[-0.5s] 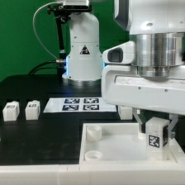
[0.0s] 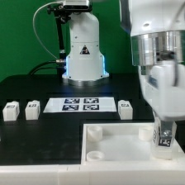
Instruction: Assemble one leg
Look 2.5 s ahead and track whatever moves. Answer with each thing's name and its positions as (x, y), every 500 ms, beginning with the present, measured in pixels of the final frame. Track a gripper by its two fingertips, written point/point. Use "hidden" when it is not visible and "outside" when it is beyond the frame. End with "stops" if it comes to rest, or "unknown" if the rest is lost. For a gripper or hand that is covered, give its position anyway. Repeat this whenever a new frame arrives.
gripper: (163, 132)/(165, 136) (164, 132)/(162, 138) (158, 130)/(175, 139) (148, 132)/(183, 138) (155, 133)/(170, 136) (161, 131)/(165, 137)

